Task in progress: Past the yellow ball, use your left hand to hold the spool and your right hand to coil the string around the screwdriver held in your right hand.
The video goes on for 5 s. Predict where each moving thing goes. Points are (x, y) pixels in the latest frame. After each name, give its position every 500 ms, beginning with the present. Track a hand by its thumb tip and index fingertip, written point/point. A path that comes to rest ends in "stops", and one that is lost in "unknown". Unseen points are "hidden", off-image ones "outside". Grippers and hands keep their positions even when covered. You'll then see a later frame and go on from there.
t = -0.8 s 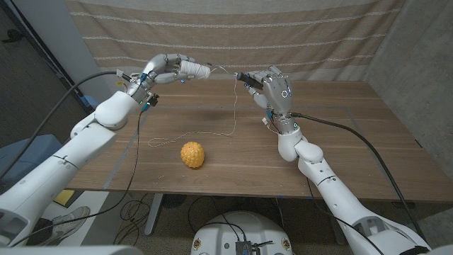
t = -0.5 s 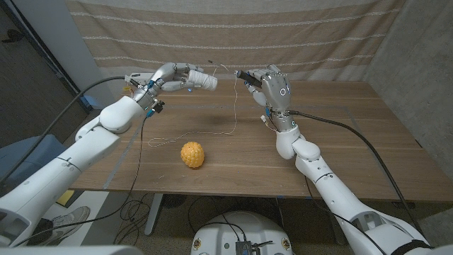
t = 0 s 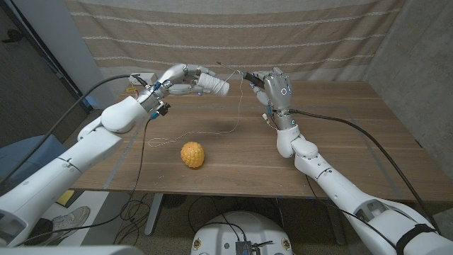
white string spool: (214, 84) (217, 79) (213, 66) (208, 57) (204, 58) (201, 63) (197, 71) (194, 81) (195, 93) (196, 104) (197, 114)
black-handled screwdriver: (243, 74) (246, 80) (244, 84) (242, 86) (241, 88) (240, 93) (242, 100) (245, 108) (246, 115) (246, 122) (246, 127)
thin white string: (216, 122) (217, 122) (215, 123) (213, 123) (213, 124) (213, 124) (214, 126) (213, 127) (209, 129) (207, 130) (205, 131)
left robot hand: (205, 90)/(214, 74) (208, 84)/(219, 69) (205, 74)/(215, 57) (201, 67)/(211, 47) (198, 67)/(206, 47) (194, 70)/(202, 53) (190, 76)/(198, 62) (187, 84)/(196, 73) (186, 94)/(197, 85) (187, 104)/(198, 95) (188, 112)/(199, 104)
right robot hand: (251, 84)/(252, 74) (255, 89)/(255, 80) (253, 92)/(253, 83) (251, 94)/(251, 85) (251, 96)/(250, 86) (251, 100)/(249, 90) (253, 106)/(251, 97) (256, 114)/(253, 105) (257, 121)/(254, 111) (257, 126)/(254, 117) (257, 132)/(253, 123)

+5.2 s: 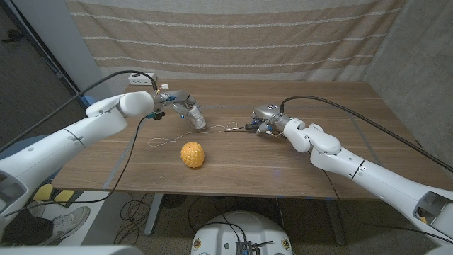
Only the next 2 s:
black-handled screwdriver: (245, 127) (244, 123) (245, 120) (243, 117) (243, 117)
left robot hand: (188, 114)/(199, 107) (190, 114)/(199, 106) (196, 108)/(200, 94) (200, 93)/(200, 77) (188, 74)/(189, 62)
right robot hand: (256, 132)/(253, 123) (255, 127)/(253, 116) (254, 121)/(254, 106) (251, 98)/(254, 86) (262, 81)/(267, 69)

